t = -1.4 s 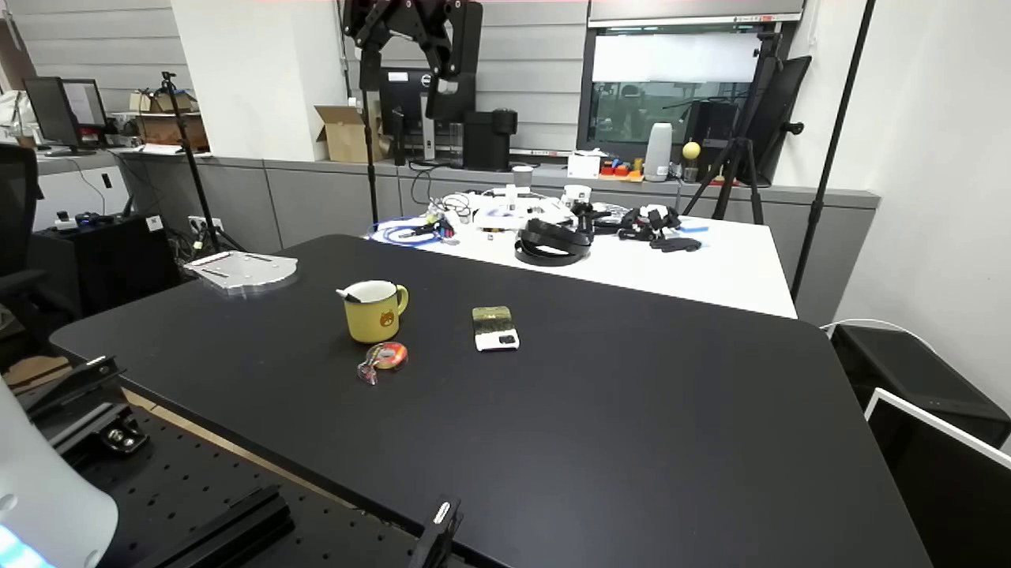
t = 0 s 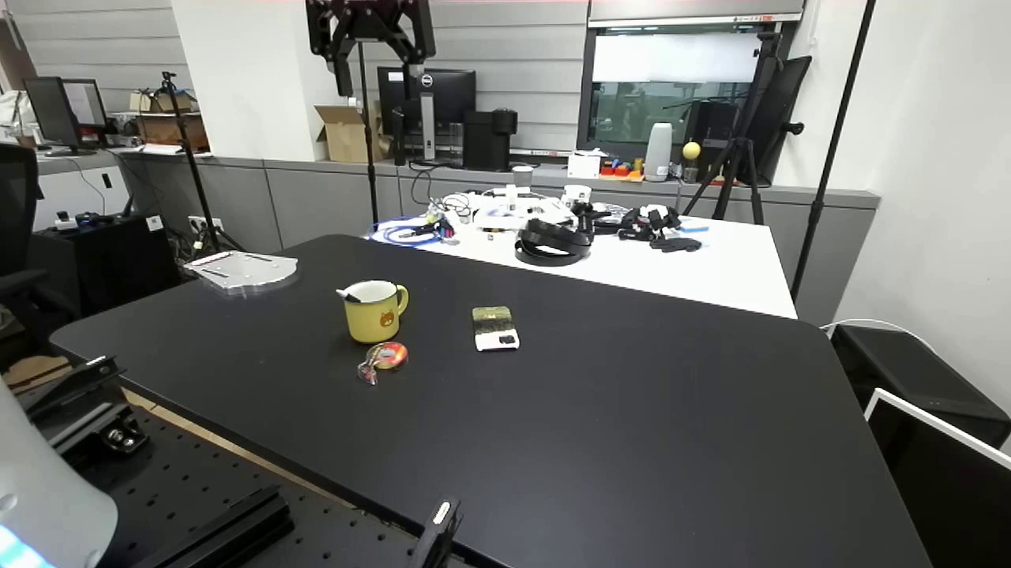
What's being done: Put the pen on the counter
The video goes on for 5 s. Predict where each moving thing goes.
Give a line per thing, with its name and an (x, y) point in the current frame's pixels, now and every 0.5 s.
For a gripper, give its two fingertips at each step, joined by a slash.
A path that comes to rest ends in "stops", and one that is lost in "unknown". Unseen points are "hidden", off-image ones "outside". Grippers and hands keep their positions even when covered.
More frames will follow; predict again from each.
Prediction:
gripper: (410, 98)/(349, 95) (391, 113)/(336, 118) (374, 125)/(322, 133) (369, 150)/(324, 162) (367, 176)/(322, 185) (360, 191)/(313, 191) (360, 191)/(312, 191) (362, 200)/(315, 200) (375, 238)/(330, 236) (374, 265)/(331, 260) (370, 278)/(328, 271)

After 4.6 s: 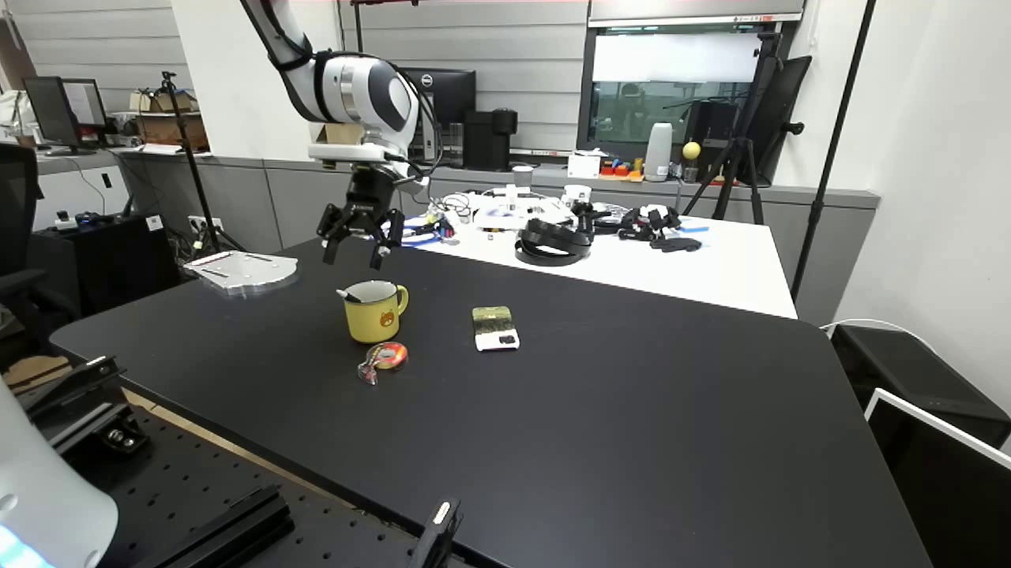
black and white pen: (360, 305) (360, 305) (360, 305) (360, 305) (360, 305) (360, 301) (359, 284) (365, 256) (386, 248) (411, 268) (436, 288)
gripper: (373, 269)/(330, 263) (369, 280)/(327, 273) (367, 289)/(325, 281) (364, 296)/(326, 288) (351, 299)/(335, 296) (346, 298)/(341, 297) (347, 275)/(341, 274) (347, 233)/(341, 231) (383, 237)/(377, 235) (418, 278)/(413, 276) (435, 304)/(430, 303)

